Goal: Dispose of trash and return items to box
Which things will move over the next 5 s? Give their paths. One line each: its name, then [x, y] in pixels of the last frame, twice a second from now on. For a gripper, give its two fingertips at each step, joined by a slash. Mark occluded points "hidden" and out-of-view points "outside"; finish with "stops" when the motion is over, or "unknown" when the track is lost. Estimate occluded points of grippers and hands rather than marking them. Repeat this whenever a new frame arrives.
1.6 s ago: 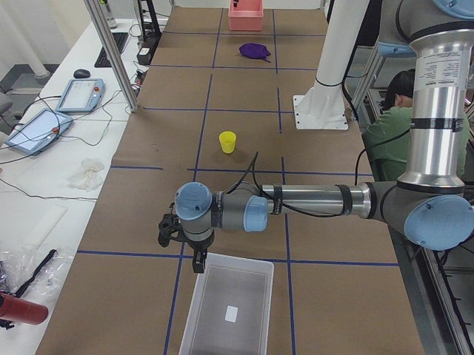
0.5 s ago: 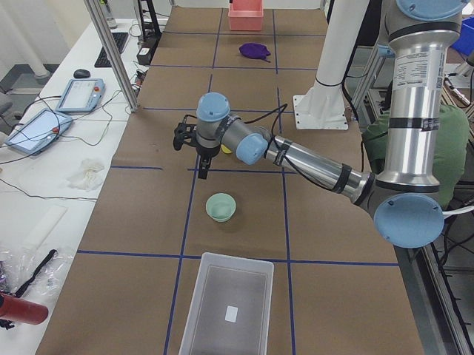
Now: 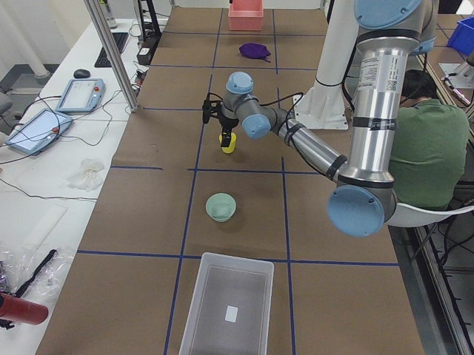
yellow cup: [227, 142] [227, 142] [227, 142] [227, 137] [226, 129] [225, 120] [213, 112] [196, 123] [185, 150] [177, 184] [189, 227]
purple cloth: [255, 51] [255, 51] [255, 51] [255, 51] [255, 51] [255, 51] [255, 51] [255, 51] [255, 51] [255, 51] [250, 40]
robot's left gripper: [222, 147]/[223, 129] [222, 146]/[222, 130] [228, 153]/[228, 138] [230, 154]/[230, 142] [230, 145]/[230, 144] [227, 125]/[227, 124] [215, 115]/[216, 115] [192, 124]/[192, 124] [176, 150]/[177, 149] [169, 191]/[169, 191] [181, 234]/[182, 234]
robot's right gripper: [231, 5]/[232, 1] [231, 5]/[232, 1] [231, 5]/[233, 1] [231, 5]/[233, 1] [232, 5]/[234, 1] [232, 8]/[234, 4] [239, 29]/[241, 23] [249, 46]/[250, 38] [249, 53]/[250, 46] [249, 50]/[249, 49] [246, 36]/[246, 35]

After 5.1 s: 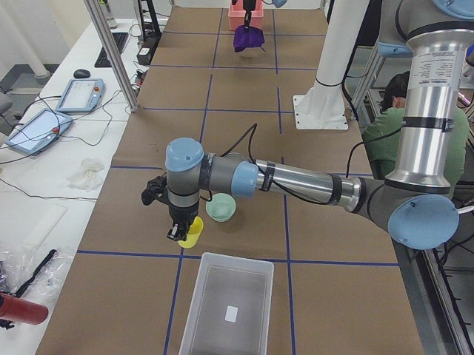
yellow cup: [190, 232] [212, 254] [232, 274] hidden hidden hidden [233, 272] stops
purple cloth: [249, 38] [246, 21] [244, 6] hidden hidden hidden hidden hidden hidden hidden [240, 3]
robot's left gripper: [184, 240]/[184, 239] [212, 272]/[213, 271] [230, 286]/[230, 285] [228, 294]/[228, 293] [230, 284]/[230, 283] [232, 280]/[232, 279] [228, 288]/[230, 268] [207, 256]/[214, 230] [196, 229]/[203, 204] [198, 230]/[204, 207] [201, 234]/[207, 212]
robot's right gripper: [246, 34]/[246, 33] [245, 19]/[245, 19] outside outside outside outside outside outside outside outside outside

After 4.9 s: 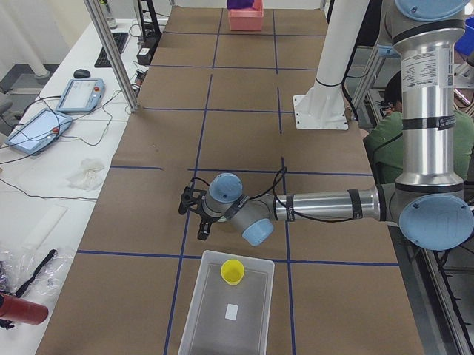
light green bowl: [221, 207] [221, 207] [221, 207] [221, 207] hidden hidden hidden hidden hidden hidden [220, 313]
purple cloth: [240, 2] [241, 7] [243, 11] stops
robot's left gripper: [200, 234]/[206, 211] [209, 232]/[214, 211] [218, 232]/[222, 214] [220, 226]/[221, 222] [228, 212]/[229, 211] [232, 205]/[232, 205] [227, 214]/[228, 213] [214, 237]/[214, 236] [203, 262]/[203, 262] [214, 314]/[214, 313] [218, 338]/[219, 337]
robot's right gripper: outside outside outside outside outside outside [235, 9]/[234, 3] [232, 9]/[232, 4] stops

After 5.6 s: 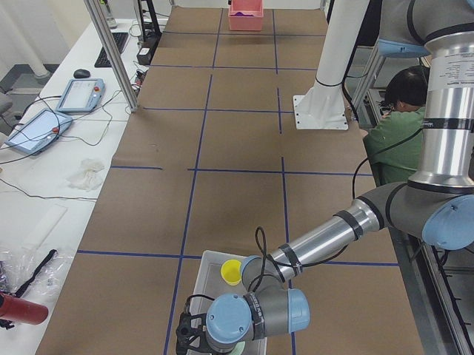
robot's left gripper: outside/[218, 339] [182, 325]/[190, 290] [166, 285]/[178, 254] [176, 253]/[188, 227] [190, 261]/[199, 234] [199, 255]/[207, 229] stops

